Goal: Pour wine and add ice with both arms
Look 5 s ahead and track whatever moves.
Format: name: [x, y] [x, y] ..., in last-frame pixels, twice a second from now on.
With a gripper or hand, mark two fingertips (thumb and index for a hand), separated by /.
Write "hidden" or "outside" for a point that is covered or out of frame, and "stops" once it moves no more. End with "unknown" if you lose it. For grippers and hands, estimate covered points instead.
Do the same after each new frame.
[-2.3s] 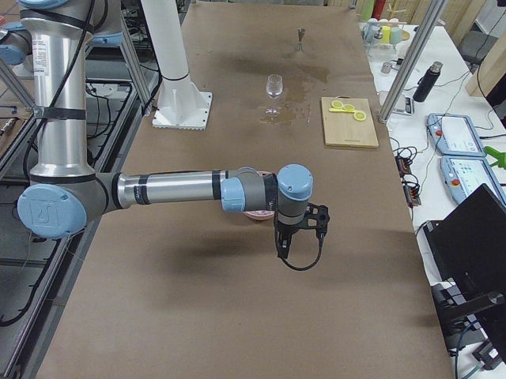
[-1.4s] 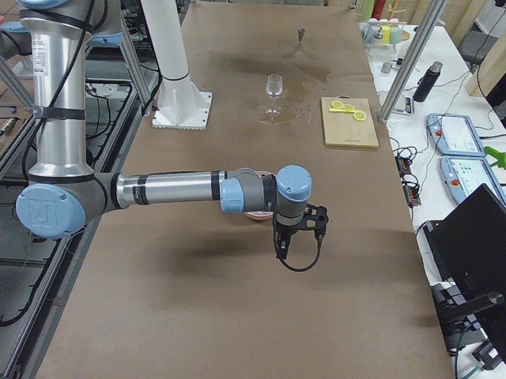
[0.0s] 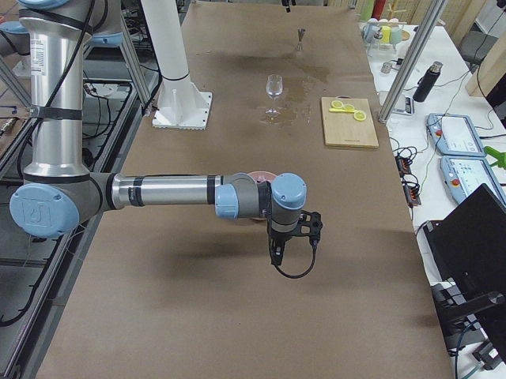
human hand: outside outside outside outside outside [13, 352]/[29, 358] [17, 341]/[28, 349] [24, 322]/[26, 331] [29, 306]/[24, 317] outside outside
robot's left gripper: [293, 9]/[288, 16] [296, 17]/[291, 23] [297, 23]/[292, 28] [296, 26]/[291, 31] [298, 28]/[293, 33] [300, 31]/[295, 36] [300, 34]/[295, 40] [300, 35]/[295, 41] stops

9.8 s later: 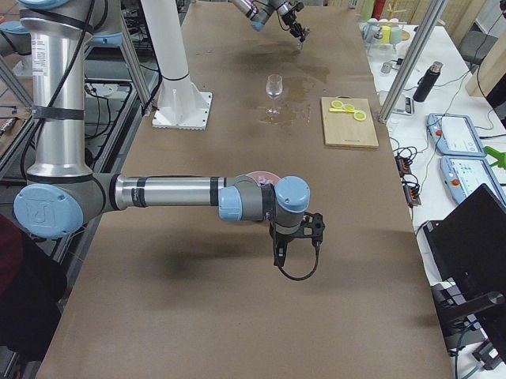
small steel jigger: [303, 39] [304, 38] [306, 36] [310, 36] [314, 36] [318, 36] [320, 38] [318, 42] [317, 47] [316, 53] [313, 59]
robot's left gripper: [303, 44]/[302, 45] [304, 43]/[303, 44] [306, 42]/[305, 43] [310, 40]/[309, 41] [313, 39]/[312, 40] [319, 41]/[317, 42] [321, 42]/[319, 44] [320, 45]/[318, 47] [318, 53]/[316, 55] [318, 57]/[315, 59] [316, 62]/[312, 64]
robot's right gripper: [280, 235]/[278, 261] [280, 235]/[278, 261] [280, 234]/[278, 260] [281, 233]/[279, 259] [280, 236]/[277, 263] [277, 242]/[272, 270] [276, 242]/[270, 269] [275, 245]/[268, 272] [271, 252]/[262, 279] stops

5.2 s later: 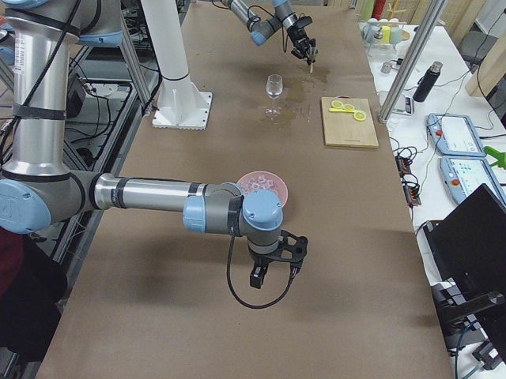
small steel jigger: [312, 61] [307, 62] [303, 63] [300, 65] [298, 66] [296, 67] [294, 67] [293, 68] [291, 68] [292, 65] [292, 63]
robot's left gripper: [313, 65]/[310, 67] [309, 69]/[305, 71] [304, 68]/[300, 70] [301, 69]/[298, 71] [301, 69]/[297, 71] [299, 72]/[295, 74] [297, 71]/[293, 73] [296, 71]/[293, 74] [294, 72]/[290, 75] [294, 67]/[290, 70] [295, 65]/[292, 69]

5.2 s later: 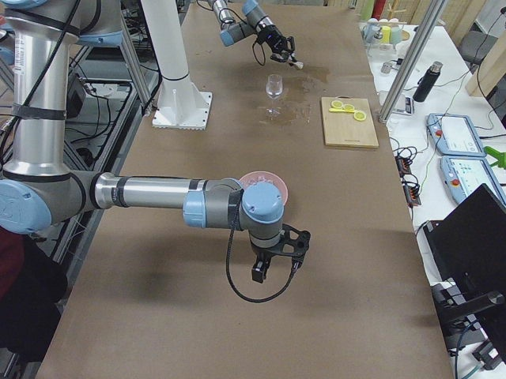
robot's right gripper: [273, 249]/[263, 277] [273, 249]/[263, 277] [272, 249]/[262, 277] [272, 250]/[262, 278] [272, 249]/[262, 277] [273, 249]/[263, 277] [274, 249]/[263, 277] [274, 249]/[263, 277] [272, 250]/[262, 278] [272, 250]/[262, 277] [266, 226]/[255, 253]

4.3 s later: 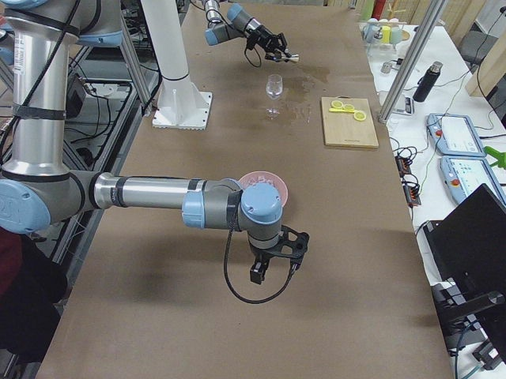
small steel jigger: [287, 58] [285, 61] [283, 64] [293, 51] [303, 37] [308, 30] [311, 26] [310, 21] [309, 16] [309, 12] [309, 11]
robot's left gripper: [290, 60]/[287, 64] [288, 63]/[285, 67] [287, 68]/[283, 71] [296, 56]/[292, 59] [308, 41]/[304, 43] [311, 34]/[309, 36] [312, 31]/[311, 33] [314, 23]/[314, 25] [311, 22]/[311, 23] [308, 16]/[308, 18] [310, 14]/[310, 16]
robot's right gripper: [272, 250]/[262, 278] [269, 239]/[258, 266] [265, 208]/[255, 234] [269, 183]/[261, 205] [269, 172]/[264, 192] [272, 180]/[268, 199] [270, 184]/[265, 203] [264, 188]/[258, 205] [261, 190]/[255, 206] [258, 193]/[252, 208] [257, 196]/[250, 211]

